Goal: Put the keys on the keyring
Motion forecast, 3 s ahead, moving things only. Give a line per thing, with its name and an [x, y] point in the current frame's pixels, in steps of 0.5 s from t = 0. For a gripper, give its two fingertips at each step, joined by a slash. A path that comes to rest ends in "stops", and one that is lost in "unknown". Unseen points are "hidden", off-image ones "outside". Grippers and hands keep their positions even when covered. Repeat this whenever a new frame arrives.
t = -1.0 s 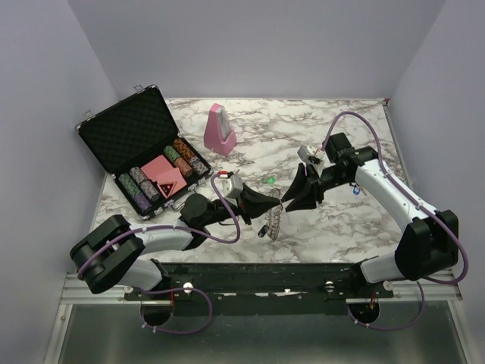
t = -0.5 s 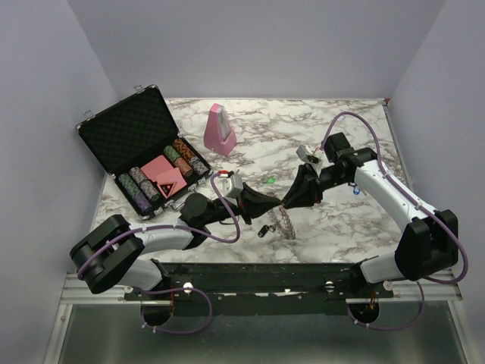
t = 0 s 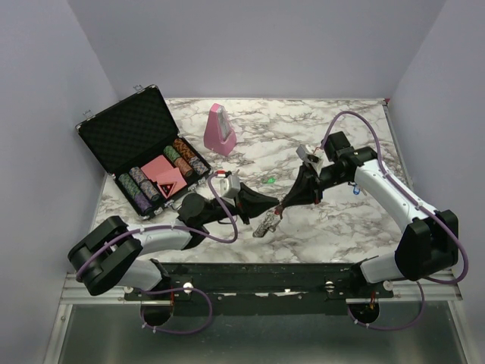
large metal keyring: [268, 220] [276, 218] [275, 207] [304, 165] [312, 175] [312, 184] [312, 186]
key with red tag: [279, 210] hidden [276, 195] hidden [311, 188] [307, 190] [306, 190]
robot's left gripper: [279, 199]/[279, 199] [276, 201]/[276, 201] [273, 191]/[273, 191] [302, 146]/[302, 146] [306, 174]/[306, 174] [273, 157]/[289, 171] [186, 159]/[209, 170]
robot's right gripper: [282, 204]/[282, 204] [282, 203]/[282, 203] [293, 193]/[291, 183] [328, 159]/[338, 154] [339, 152]/[350, 148] [333, 157]/[343, 151] [339, 150]/[357, 143]

